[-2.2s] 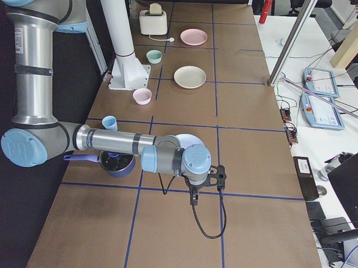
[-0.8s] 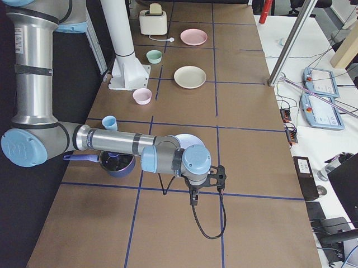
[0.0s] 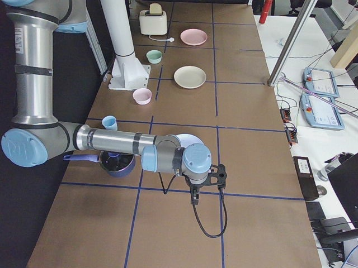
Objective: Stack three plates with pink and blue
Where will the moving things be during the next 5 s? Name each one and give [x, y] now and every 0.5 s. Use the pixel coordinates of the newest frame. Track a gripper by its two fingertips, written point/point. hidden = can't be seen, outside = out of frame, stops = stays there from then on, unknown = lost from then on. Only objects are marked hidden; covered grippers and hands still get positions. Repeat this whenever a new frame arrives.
pink plate: [194, 37] [194, 37] [194, 37] [194, 37] [194, 37] [193, 37] [193, 36] [194, 38] [198, 45] [202, 52] [201, 59]
robot's left gripper: outside/[199, 1] [195, 10]/[195, 13] [193, 19]/[194, 23] [192, 25]/[193, 29] [192, 27]/[193, 31] [191, 29]/[192, 32] [191, 31]/[191, 31] [192, 26]/[192, 26] [203, 24]/[203, 24] [201, 40]/[201, 40] [191, 54]/[191, 54]
robot's right gripper: [195, 177]/[194, 198] [196, 175]/[196, 196] [198, 173]/[198, 194] [199, 173]/[199, 194] [200, 172]/[200, 193] [200, 171]/[201, 192] [201, 170]/[201, 191] [201, 169]/[201, 190] [200, 167]/[201, 187] [200, 166]/[199, 185] [200, 163]/[199, 182]

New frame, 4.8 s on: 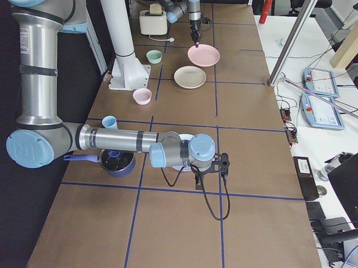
pink plate: [204, 55] [199, 63] [194, 70] [190, 76] stops
blue plate: [185, 152] [185, 152] [185, 152] [185, 152] [185, 152] [185, 152] [186, 152] [189, 146] [193, 132] [199, 108] [206, 84]
robot's left gripper: [196, 48]/[196, 48] [186, 59]/[186, 59] [183, 61]/[184, 62] [181, 56]/[185, 59] [181, 45]/[185, 49] [184, 36]/[188, 40] [186, 32]/[190, 36] [190, 26]/[192, 31] [198, 12]/[198, 19] [203, 1]/[202, 8] outside/[204, 4]
robot's right gripper: [200, 164]/[199, 184] [200, 161]/[199, 180] [201, 155]/[200, 173] [198, 156]/[196, 174] [195, 158]/[193, 175] [188, 163]/[186, 178] [186, 170]/[185, 173] [186, 165]/[186, 167] [194, 150]/[193, 151] [207, 123]/[207, 124] [205, 96]/[205, 97]

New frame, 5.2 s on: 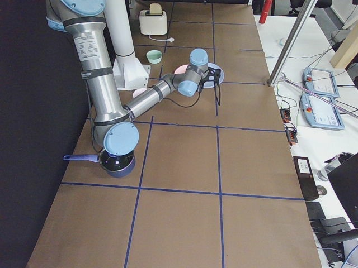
blue plate: [208, 75] [200, 72] [193, 69] [190, 73] stops
robot's left gripper: outside/[204, 4] outside/[205, 4] outside/[205, 3] outside/[205, 2] outside/[205, 0] outside outside stops
robot's right gripper: [201, 88]/[201, 89] [189, 78]/[189, 79] [187, 77]/[187, 78] [187, 76]/[187, 79] [192, 73]/[190, 84] [201, 85]/[201, 97] [209, 109]/[211, 123] [207, 142]/[210, 159] [198, 168]/[199, 188] [195, 172]/[195, 193] [195, 172]/[193, 193]

